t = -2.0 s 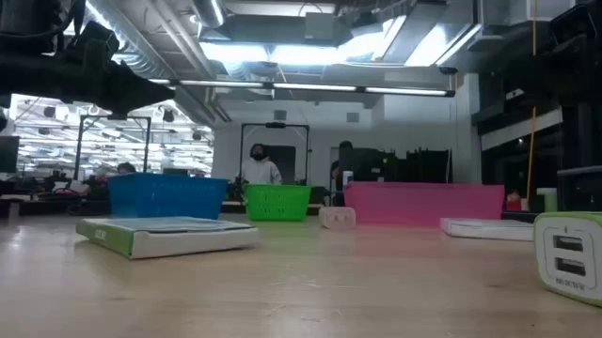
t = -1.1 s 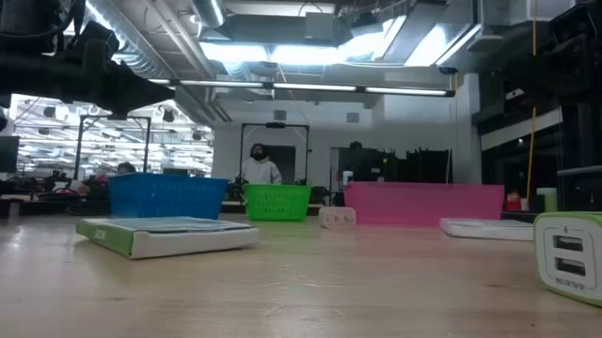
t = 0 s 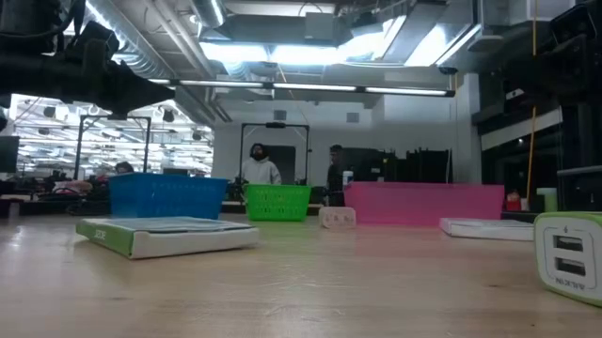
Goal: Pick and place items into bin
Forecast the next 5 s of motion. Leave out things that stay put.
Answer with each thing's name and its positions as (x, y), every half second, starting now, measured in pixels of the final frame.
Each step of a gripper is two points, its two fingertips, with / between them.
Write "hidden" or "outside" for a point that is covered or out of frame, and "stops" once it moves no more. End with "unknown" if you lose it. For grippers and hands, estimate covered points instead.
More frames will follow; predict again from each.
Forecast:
robot's left gripper: (174, 96)/(174, 96) (174, 96)/(174, 96) (174, 96)/(174, 96) (174, 96)/(174, 96) (174, 96)/(174, 96) (174, 96)/(174, 96) (168, 90)/(168, 90) (168, 90)/(168, 90) (176, 89)/(176, 89) (196, 78)/(196, 78) (187, 96)/(187, 96)
robot's right gripper: (504, 73)/(504, 73) (504, 73)/(504, 73) (504, 73)/(504, 73) (504, 73)/(504, 73) (504, 73)/(504, 73) (504, 73)/(504, 73) (493, 76)/(493, 76) (482, 79)/(482, 79) (475, 60)/(475, 60) (467, 50)/(467, 50) (435, 59)/(435, 59)

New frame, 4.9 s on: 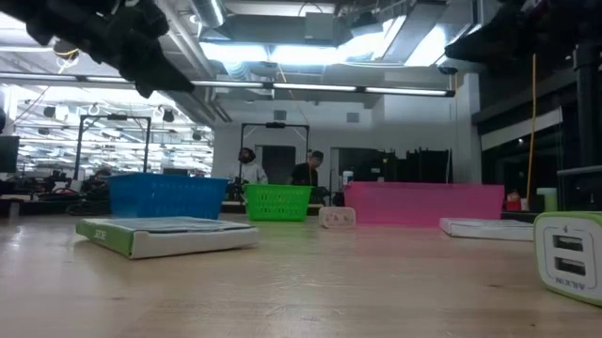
robot's left gripper: (192, 91)/(192, 91) (187, 86)/(187, 85) (162, 111)/(162, 111) (152, 116)/(157, 116) (150, 117)/(157, 116) (135, 146)/(142, 149) (126, 169)/(132, 174) (109, 189)/(115, 194) (114, 196)/(121, 201) (100, 214)/(105, 220) (108, 211)/(109, 212)
robot's right gripper: (443, 57)/(443, 57) (415, 65)/(414, 67) (407, 80)/(407, 83) (404, 96)/(404, 98) (403, 102)/(402, 104) (403, 102)/(402, 104) (403, 102)/(403, 105) (405, 111)/(405, 113) stops

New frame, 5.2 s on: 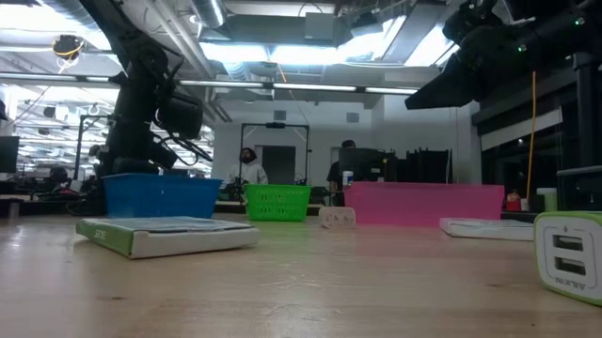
coiled black cable: (102, 207) (110, 197) (144, 162) (182, 143) (221, 129) (253, 142) (270, 160) (274, 165) (274, 165) (277, 207) (277, 208)
robot's left gripper: (108, 211)/(108, 211) (116, 200)/(116, 200) (147, 163)/(147, 163) (172, 140)/(172, 139) (214, 125)/(214, 125) (254, 142)/(254, 142) (267, 165)/(266, 165) (271, 168)/(271, 168) (272, 168)/(271, 168) (275, 165)/(268, 171) (278, 144)/(273, 149)
robot's right gripper: (404, 108)/(404, 110) (404, 108)/(404, 110) (404, 108)/(404, 110) (401, 101)/(401, 103) (400, 97)/(399, 100) (397, 89)/(397, 91) stops

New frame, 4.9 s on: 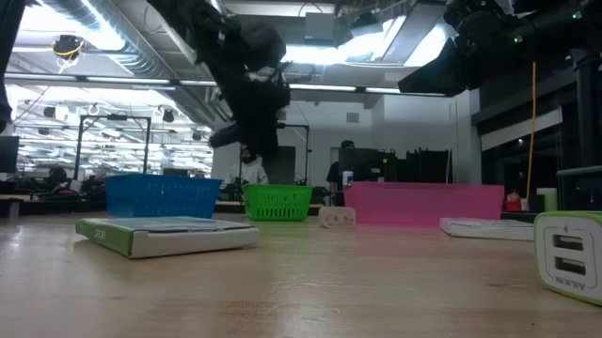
robot's left gripper: (277, 153)/(271, 158) (268, 99)/(265, 103) (217, 94)/(217, 94) (176, 87)/(176, 87) (126, 126)/(126, 126) (95, 170)/(95, 170) (87, 203)/(87, 203) (105, 215)/(105, 215) (95, 238)/(95, 238) (109, 217)/(109, 217) (106, 210)/(105, 210)
robot's right gripper: (397, 90)/(397, 93) (397, 90)/(397, 93) (396, 77)/(395, 80) (388, 68)/(387, 68) (369, 59)/(369, 59) (354, 108)/(345, 107) (347, 125)/(335, 122) (347, 126)/(336, 123) (345, 127)/(334, 123) (325, 134)/(316, 130) (328, 141)/(319, 136)

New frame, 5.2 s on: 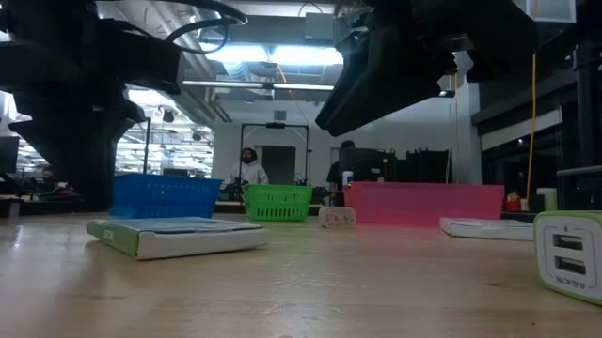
white and green Acer box: (175, 237) (175, 236) (175, 235) (175, 235) (176, 234) (178, 233) (179, 230) (180, 226) (180, 225) (180, 224) (175, 208)
robot's left gripper: (103, 210)/(102, 210) (105, 210)/(105, 210) (105, 210)/(105, 210) (101, 221)/(101, 221) (97, 226)/(97, 226) (102, 211)/(102, 211) (98, 225)/(98, 225) (90, 243)/(90, 243) stops
robot's right gripper: (328, 141)/(319, 136) (328, 141)/(319, 136) (329, 141)/(319, 136) (329, 141)/(319, 136) (329, 141)/(319, 136) (329, 141)/(320, 137) (329, 141)/(320, 137) (320, 191)/(307, 177) (268, 229)/(257, 203) (247, 234)/(238, 205) (220, 210)/(213, 181)

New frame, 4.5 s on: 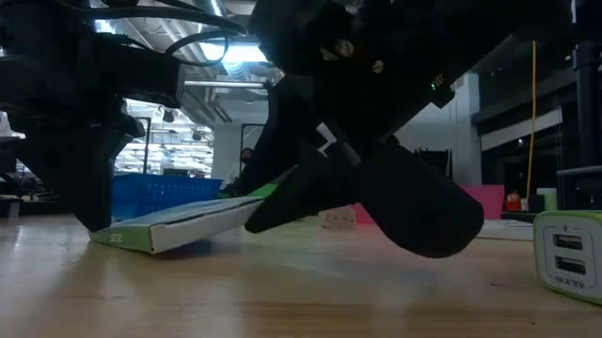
white and green Acer box: (180, 224) (175, 208) (171, 192) (216, 165) (309, 91) (374, 83) (420, 110) (430, 148) (424, 164) (433, 183) (438, 189)
robot's left gripper: (90, 245)/(90, 245) (91, 246)/(90, 246) (93, 235)/(93, 235) (118, 169)/(118, 169) (160, 84)/(160, 84) (164, 80)/(164, 80) (164, 80)/(164, 80) (163, 82)/(163, 82) (159, 88)/(159, 88) (169, 98)/(169, 98) (177, 99)/(177, 99)
robot's right gripper: (247, 234)/(238, 205) (220, 210)/(213, 181) (218, 193)/(216, 186) (246, 151)/(245, 150) (341, 68)/(341, 68) (411, 71)/(411, 71) (432, 107)/(432, 107) (436, 134)/(436, 134) (428, 146)/(428, 146) (437, 167)/(437, 167) (440, 178)/(440, 178)

